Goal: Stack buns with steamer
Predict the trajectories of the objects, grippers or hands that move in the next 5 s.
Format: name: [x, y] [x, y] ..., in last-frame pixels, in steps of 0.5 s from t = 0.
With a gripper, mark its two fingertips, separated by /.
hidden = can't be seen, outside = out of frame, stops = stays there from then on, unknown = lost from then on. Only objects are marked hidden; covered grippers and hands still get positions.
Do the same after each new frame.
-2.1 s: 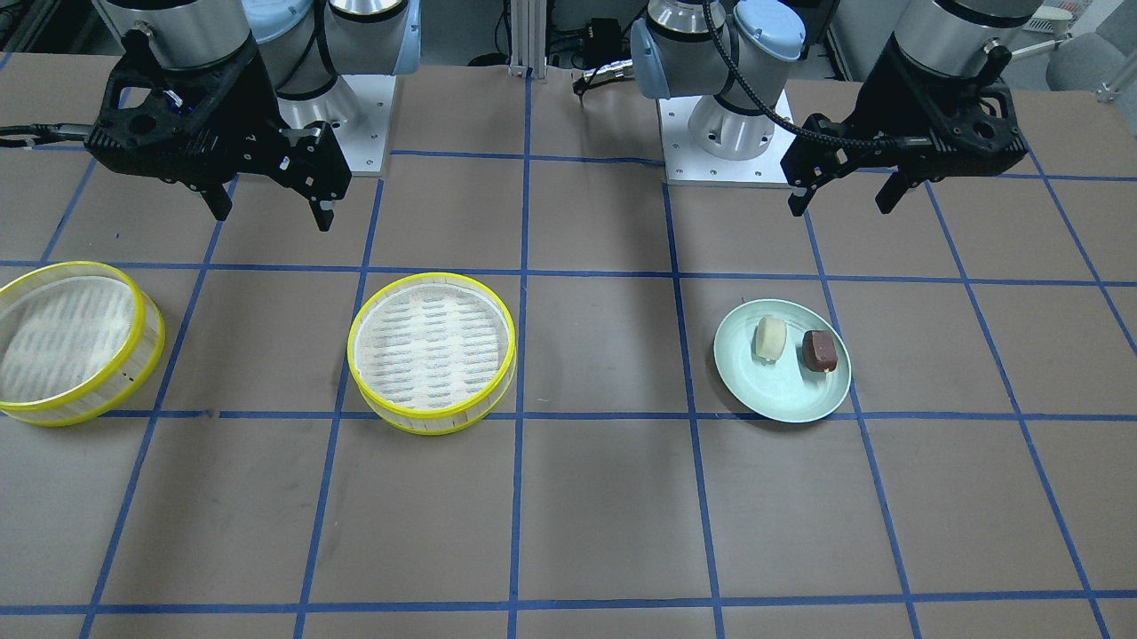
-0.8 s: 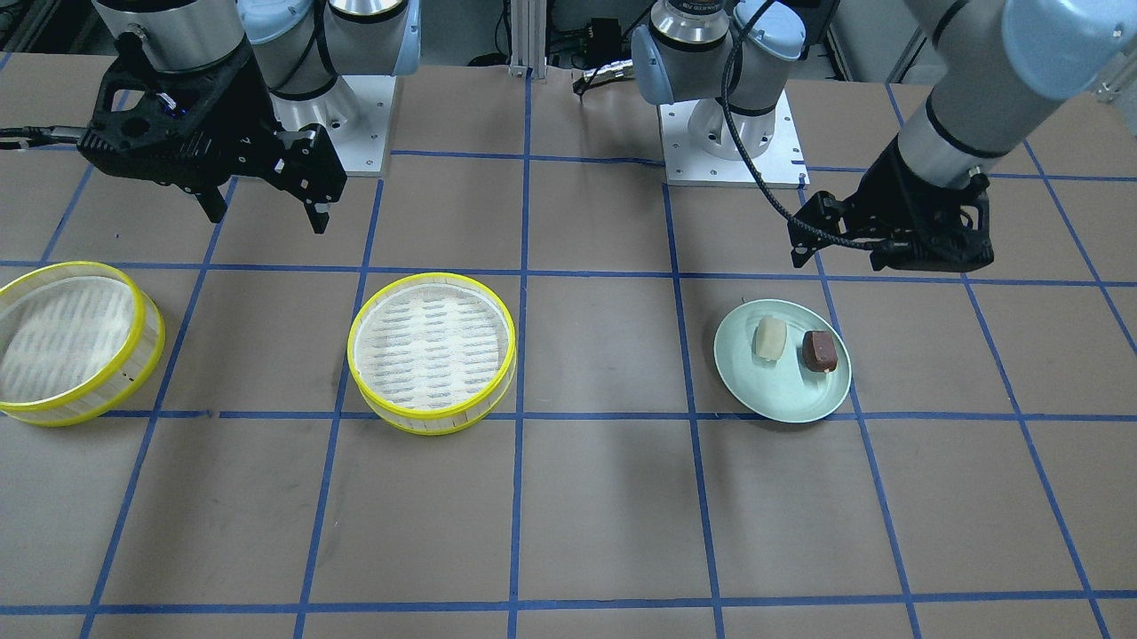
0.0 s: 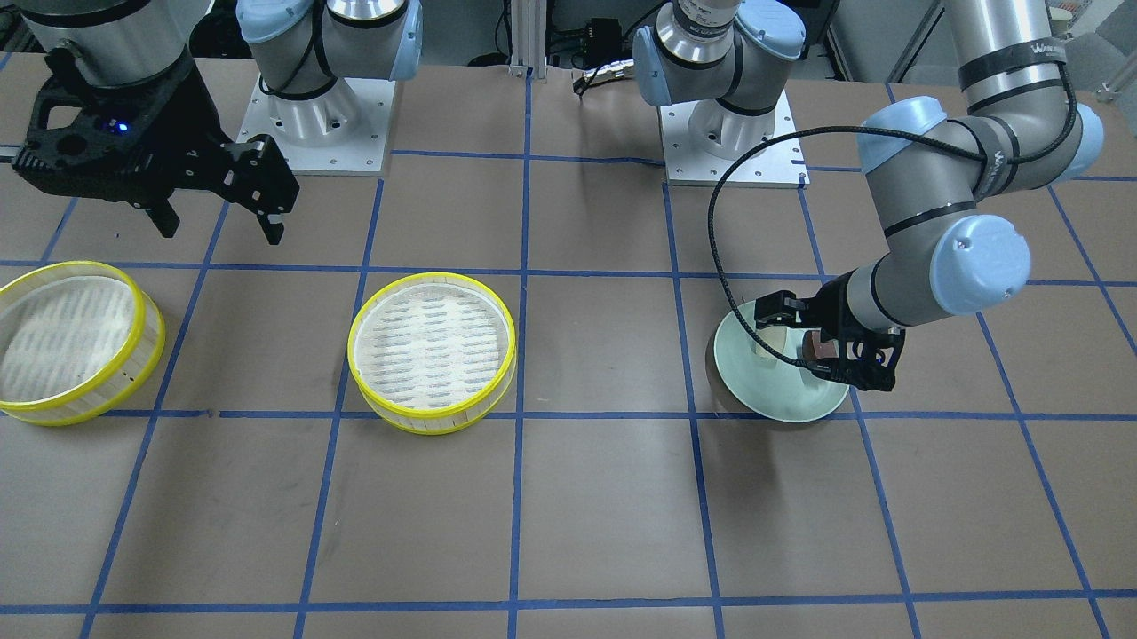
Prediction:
yellow-rimmed steamer tray: [73, 343] [73, 343] [73, 343] [72, 343] [67, 346] [65, 336] [73, 314] [135, 313] [198, 311] [254, 311] [304, 313]
white bun: [769, 337] [768, 341] [767, 345] [766, 348] hidden hidden [627, 366] [558, 368] [490, 370] [462, 371] [462, 371]
brown bun: [819, 350] hidden hidden hidden [792, 359] stops
robot's left gripper: [818, 334]/[759, 322] [794, 340]/[741, 328] [789, 343]/[741, 332] [783, 345]/[750, 338] [773, 354]/[765, 352] [753, 370]/[746, 369] [622, 370]/[616, 370] [503, 360]/[498, 360] [479, 348]/[471, 348] [502, 343]/[447, 344] [512, 344]/[451, 345]
robot's right gripper: [273, 240]/[178, 233] [125, 277]/[28, 277] [6, 340]/outside outside outside outside outside [43, 325]/[35, 327] [106, 328]/[98, 329] [160, 328]/[152, 329] [207, 327]/[199, 328]

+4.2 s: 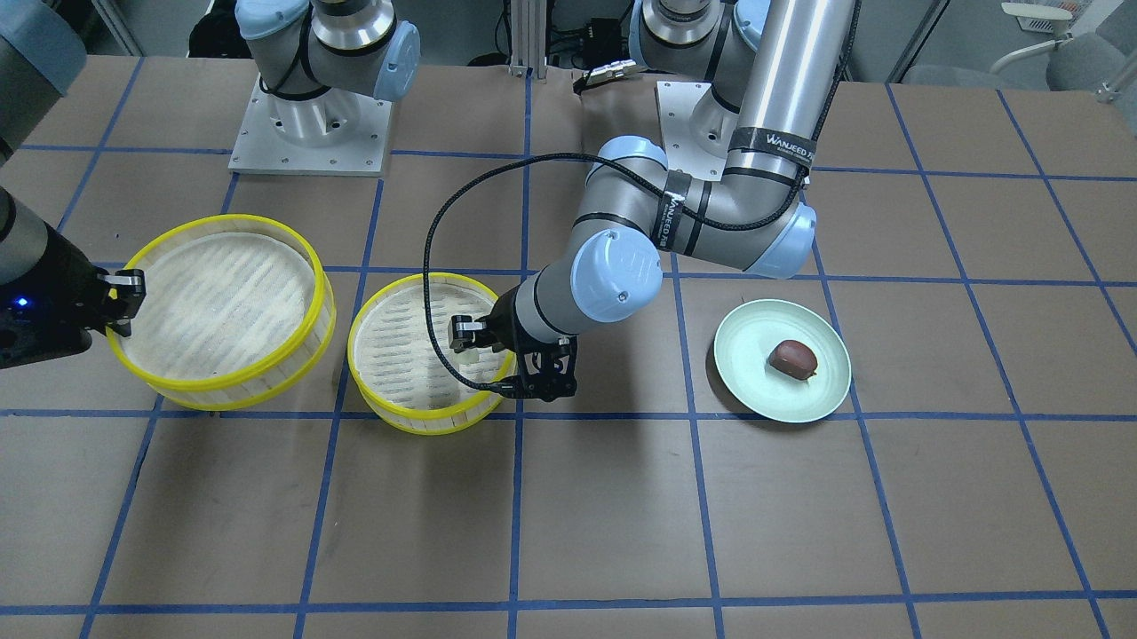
yellow-rimmed steamer tray: [224, 311] [275, 312] [325, 313] [376, 316] [425, 327] stops
brown bun: [792, 359] [792, 359] [792, 359] [792, 359] [792, 359] [792, 359] [792, 359] hidden hidden hidden [753, 365]
robot's left gripper: [488, 346]/[460, 346] [507, 342]/[446, 344] [528, 346]/[466, 349] [663, 362]/[598, 370] [810, 354]/[745, 355] [830, 355]/[769, 347] [817, 371]/[760, 357] [812, 369]/[759, 355] [792, 367]/[770, 362] [788, 375]/[774, 373] [761, 366]/[749, 367]
robot's right gripper: [126, 328]/[118, 330] [183, 327]/[175, 329] [224, 326]/[216, 327] [290, 319]/[283, 319] [337, 333]/[330, 333] [342, 338]/[336, 338] [344, 339]/[337, 340] [343, 338]/[337, 339] [345, 337]/[338, 338] stops

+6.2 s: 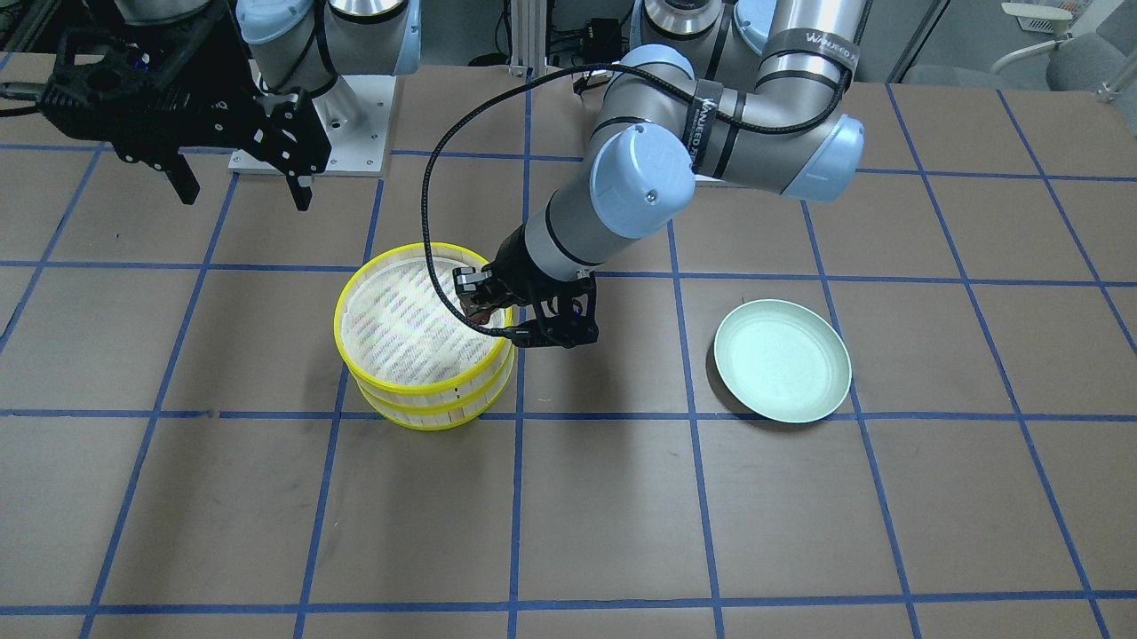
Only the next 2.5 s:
robot's left gripper: [481, 309]/[471, 310] [464, 308]/[451, 308] [499, 316]/[438, 315] [556, 332]/[487, 337] [723, 324]/[645, 329] [862, 255]/[775, 255]

